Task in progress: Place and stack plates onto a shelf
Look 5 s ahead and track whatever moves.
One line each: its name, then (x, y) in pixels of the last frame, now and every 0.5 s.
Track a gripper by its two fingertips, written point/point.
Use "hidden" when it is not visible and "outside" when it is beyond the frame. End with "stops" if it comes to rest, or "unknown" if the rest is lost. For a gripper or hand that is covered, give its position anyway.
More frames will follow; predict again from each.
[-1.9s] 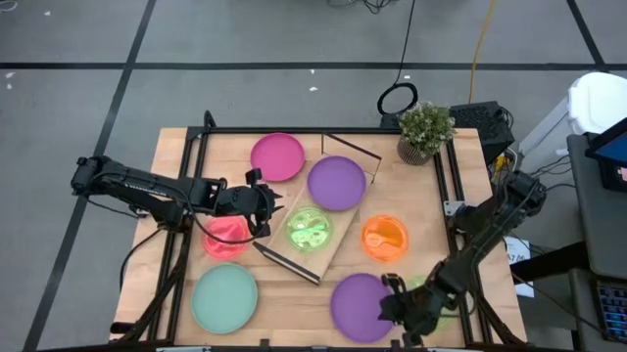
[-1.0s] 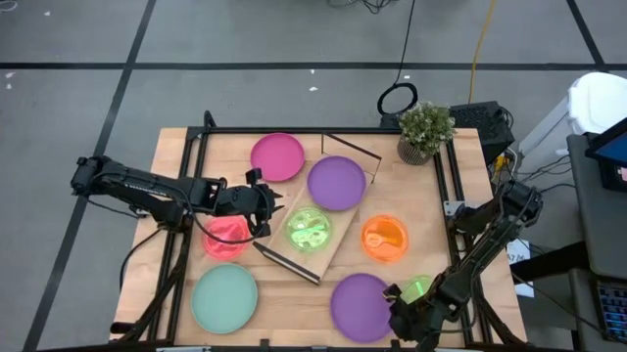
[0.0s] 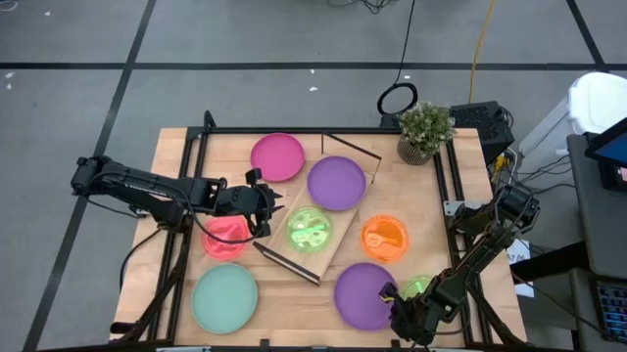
purple plate: (365, 296) (366, 289) (370, 268) (364, 233) (346, 204) (332, 186) (335, 179) stops
robot's left gripper: (282, 197)/(283, 206) (282, 197)/(284, 206) (282, 197)/(283, 206) (280, 198)/(281, 207) (280, 198)/(281, 207) (280, 198)/(281, 207) (280, 198)/(281, 207) (279, 198)/(281, 207) (279, 198)/(281, 207) (279, 198)/(281, 207) (266, 202)/(268, 211)
robot's right gripper: (390, 321)/(390, 320) (388, 318)/(388, 318) (389, 298)/(389, 298) (380, 264)/(380, 264) (353, 226)/(353, 226) (343, 212)/(343, 212) (345, 204)/(345, 204) (345, 204)/(345, 204) (345, 205)/(345, 204) (345, 211)/(343, 205) (348, 223)/(347, 215)

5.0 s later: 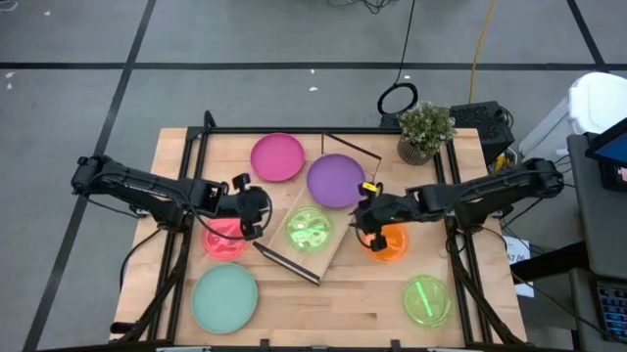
robot's left gripper: (266, 202)/(268, 211) (241, 207)/(245, 215) (228, 213)/(231, 220) (226, 203)/(230, 209) (222, 205)/(226, 211) (227, 209)/(231, 215) (226, 214)/(229, 219) stops

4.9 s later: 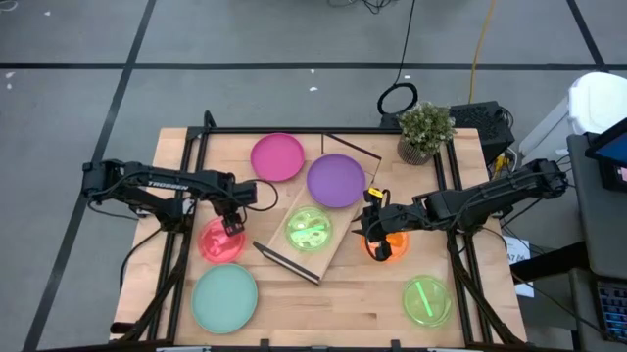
translucent pink plate: (221, 240) (221, 240) (225, 242) (234, 240) (243, 214) (270, 193) (293, 206) (302, 221) (303, 225) (303, 230) (304, 233)
robot's left gripper: (228, 210)/(233, 221) (226, 214)/(230, 225) (225, 221)/(227, 225) (227, 219)/(227, 220) (231, 196)/(231, 197) (251, 177)/(251, 177) (276, 191)/(276, 191) (286, 204)/(286, 204) (287, 207)/(287, 208) stops

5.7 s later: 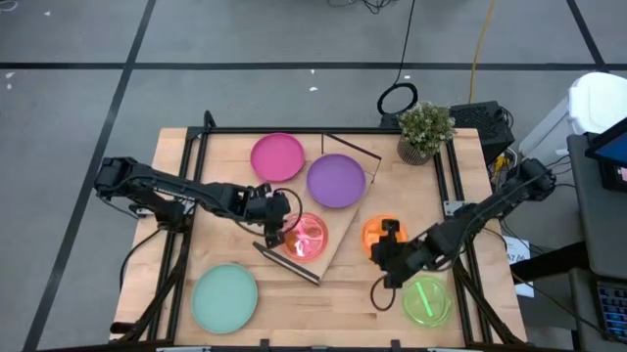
translucent pink plate: (305, 237) (298, 246) stops
translucent orange plate: (384, 238) (384, 238) (384, 238) (384, 238) (384, 238) (379, 240) (371, 245) (356, 245) (333, 242) (308, 243) (297, 246)
wooden shelf with black handles: (318, 211) (311, 219) stops
robot's left gripper: (285, 215)/(286, 222) (281, 223)/(282, 231) (263, 218)/(264, 226) (235, 241)/(237, 249) (231, 248)/(233, 256) stops
robot's right gripper: (369, 257)/(369, 249) (373, 267)/(373, 260) (375, 266)/(375, 258) (373, 265)/(374, 258) (377, 265)/(378, 258) (382, 260)/(382, 256) (376, 263)/(376, 263) (359, 268)/(359, 268) (341, 263)/(341, 263) (319, 262)/(319, 262) (312, 264)/(312, 264)

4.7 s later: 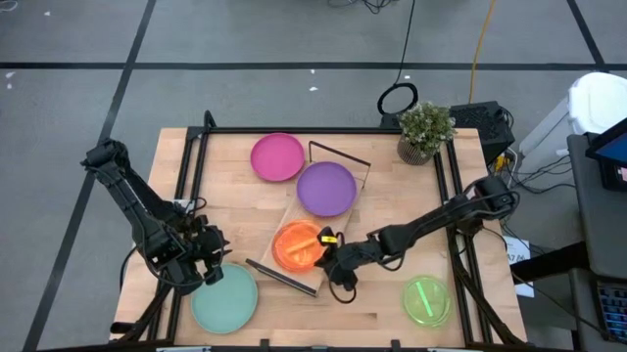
robot's left gripper: (230, 243)/(232, 251) (233, 249)/(235, 256) (231, 256)/(232, 264) (228, 259)/(229, 267) (226, 282)/(225, 290) (219, 266)/(220, 273) (220, 255)/(222, 269) (221, 260)/(222, 270) (222, 268)/(222, 268) (219, 270)/(219, 270) (223, 257)/(223, 258)
robot's right gripper: (314, 264)/(314, 264) (312, 265)/(311, 263) (310, 269)/(306, 261) (306, 266)/(302, 258) (324, 245)/(322, 235) (340, 250)/(339, 239) (342, 254)/(341, 243) stops

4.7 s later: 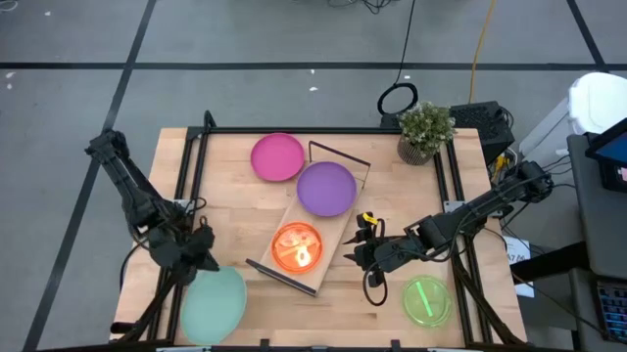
teal plate: (214, 306) (224, 274) (251, 201) (296, 175) (316, 175) (324, 180) (326, 183) (325, 185) stops
robot's left gripper: (219, 270)/(219, 270) (224, 242)/(224, 242) (233, 170)/(233, 170) (272, 148)/(272, 149) (295, 148)/(295, 149) (301, 159)/(302, 159) (301, 158)/(305, 162) (292, 162)/(297, 168) (278, 185)/(281, 194) (278, 202)/(280, 211) (278, 200)/(280, 210)
robot's right gripper: (344, 254)/(342, 244) (344, 254)/(342, 244) (344, 254)/(342, 244) (346, 254)/(344, 243) (352, 258)/(350, 248) (353, 261)/(351, 250) (353, 261)/(351, 250) (366, 271)/(365, 260) (387, 280)/(388, 270) (405, 278)/(405, 268) (416, 279)/(414, 270)

